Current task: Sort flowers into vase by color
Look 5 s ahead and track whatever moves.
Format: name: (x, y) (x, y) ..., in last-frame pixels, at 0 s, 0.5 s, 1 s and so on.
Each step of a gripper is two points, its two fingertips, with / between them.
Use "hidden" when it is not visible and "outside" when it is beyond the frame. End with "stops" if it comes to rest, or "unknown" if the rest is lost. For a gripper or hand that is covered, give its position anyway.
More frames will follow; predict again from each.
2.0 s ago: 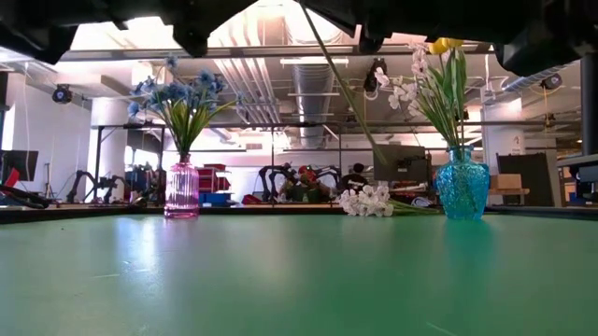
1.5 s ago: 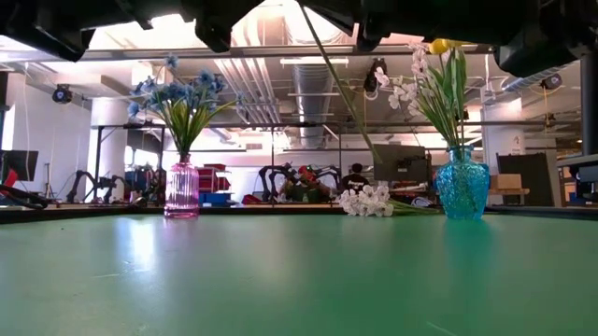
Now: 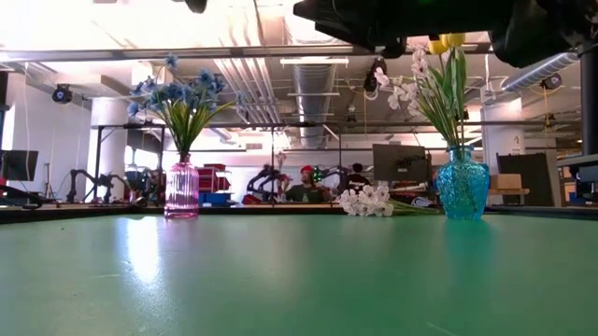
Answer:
red tulip: (256, 7) (241, 17) (235, 40) (231, 56) (225, 62) (219, 67) (214, 56) (211, 49) hidden hidden (124, 28)
pink glass vase: (182, 189) (182, 189) (182, 189) (182, 189) (182, 189) (182, 189) (171, 188) (164, 188) stops
bunch of blue flowers: (183, 112) (183, 112) (183, 112) (183, 112) (183, 112) (183, 112) (171, 110) (163, 108) stops
robot's left gripper: outside outside (237, 48)/(237, 48) (229, 64)/(229, 64) (223, 66)/(223, 66) (219, 69)/(219, 69) (219, 69)/(219, 69) (211, 24)/(211, 24) outside outside (144, 4)/(144, 4)
robot's right gripper: (294, 12)/(313, 26) (291, 22)/(311, 35) (289, 43)/(309, 50) (290, 70)/(309, 72) (289, 67)/(308, 71) (284, 55)/(304, 60) (271, 44)/(291, 48) (210, 92)/(229, 98) (180, 119)/(210, 124) (163, 135)/(195, 140) (152, 140)/(186, 146)

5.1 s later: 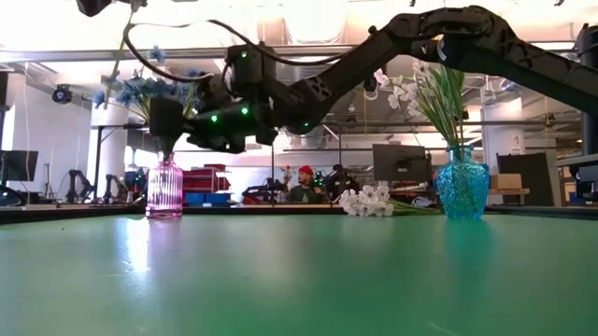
red tulip: (124, 28) (126, 30) (125, 30) (132, 55) (138, 80) (148, 89) (161, 88) (167, 90) (172, 94) (178, 99) (182, 100)
pink glass vase: (164, 188) (164, 188) (164, 188) (164, 188) (164, 188) (164, 188) (164, 188) (166, 187) (175, 187) (191, 188) (190, 188)
bunch of blue flowers: (162, 108) (163, 108) (163, 108) (163, 108) (163, 108) (163, 109) (164, 109) (172, 109) (180, 109) (191, 109) (191, 109)
robot's left gripper: (145, 5)/(145, 5) (145, 0)/(145, 0) (145, 11)/(145, 11) (149, 64)/(149, 64) (151, 88)/(151, 88) (153, 90)/(153, 90) (166, 91)/(166, 91) (174, 96)/(174, 96) (184, 100)/(184, 100) (189, 102)/(189, 102) (193, 104)/(193, 104)
robot's right gripper: (153, 130)/(186, 138) (157, 157)/(189, 159) (188, 168)/(211, 161) (187, 125)/(212, 128) (169, 128)/(197, 132) (148, 142)/(178, 145) (159, 136)/(188, 142) (163, 141)/(191, 145) (161, 142)/(190, 147) (176, 150)/(203, 155) (178, 163)/(197, 166)

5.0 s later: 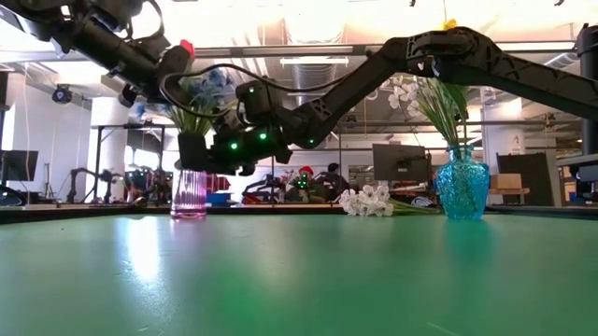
red tulip: (182, 101) (178, 96) (175, 78) (171, 53) (167, 50) (167, 59) (167, 64) (169, 66) (175, 59) (180, 52) (183, 48)
robot's left gripper: (192, 104)/(192, 104) (190, 97)/(190, 97) (181, 76)/(181, 76) (176, 38)/(176, 38) (172, 51)/(172, 51) (172, 59)/(172, 59) (172, 60)/(172, 60) (175, 65)/(175, 65) (175, 65)/(175, 65) (188, 49)/(188, 49) (188, 40)/(188, 40)
robot's right gripper: (177, 163)/(197, 166) (181, 164)/(193, 166) (180, 166)/(196, 168) (177, 176)/(200, 178) (175, 170)/(200, 172) (172, 163)/(197, 167) (172, 178)/(198, 180) (176, 180)/(197, 182) stops

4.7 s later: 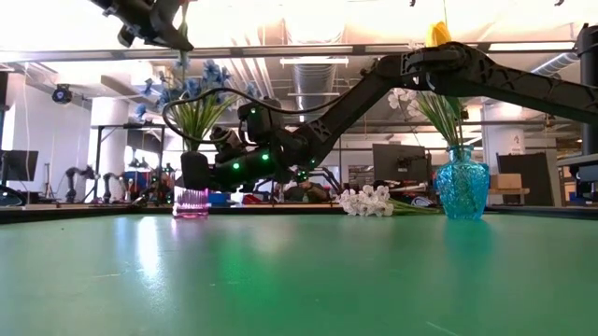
red tulip: (183, 49) (183, 47) (183, 52) (183, 70) (182, 89) (178, 105) stops
robot's left gripper: (188, 49)/(188, 49) (188, 44)/(188, 44) (188, 54)/(188, 54) (187, 71)/(187, 71) (187, 80)/(187, 80) (173, 87)/(180, 85) (163, 87)/(171, 84) (174, 75)/(179, 74) (180, 84)/(181, 84) (166, 85)/(173, 83) (155, 91)/(166, 85)
robot's right gripper: (176, 181)/(196, 183) (176, 181)/(196, 183) (176, 181)/(196, 184) (176, 181)/(196, 184) (176, 181)/(196, 183) (176, 181)/(196, 183) (176, 181)/(196, 183) (176, 181)/(196, 183) (176, 181)/(196, 183) (175, 188)/(200, 191) (181, 190)/(206, 192)

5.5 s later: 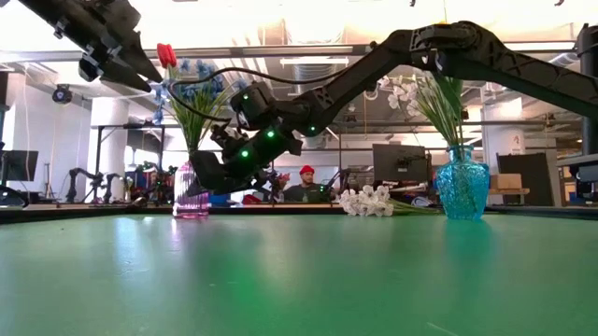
yellow tulip: (451, 95) (454, 88) (457, 81) (460, 70) (462, 61) (466, 54) (477, 47) (491, 40) (541, 17) (562, 124) (543, 207)
robot's left gripper: (150, 89)/(160, 81) (149, 95)/(159, 87) (148, 97)/(157, 88) (148, 95)/(157, 86) (148, 95)/(157, 86) (148, 94)/(157, 86) (150, 92)/(158, 83) (170, 47)/(172, 31) (189, 46)/(191, 32) (228, 26)/(225, 8) (259, 21)/(253, 0)
robot's right gripper: (188, 191)/(213, 192) (206, 204)/(228, 200) (231, 208)/(247, 195) (256, 215)/(261, 196) (297, 212)/(285, 187) (324, 209)/(311, 187) (260, 150)/(256, 157) (222, 79)/(216, 94) (244, 19)/(245, 32) outside outside

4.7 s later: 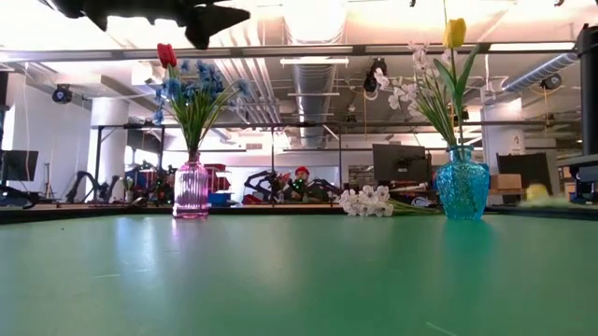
yellow tulip: (562, 202) (531, 211) stops
robot's left gripper: (247, 14)/outside (258, 25)/(254, 6) (249, 17)/(247, 0) (243, 4)/outside outside outside outside outside stops
robot's right gripper: outside outside outside/(421, 13) (498, 52)/(532, 62) (578, 155)/outside (564, 191)/(596, 168) (560, 196)/(580, 183) (593, 208)/(593, 207) (575, 216)/(576, 216) (596, 189)/(596, 189) outside

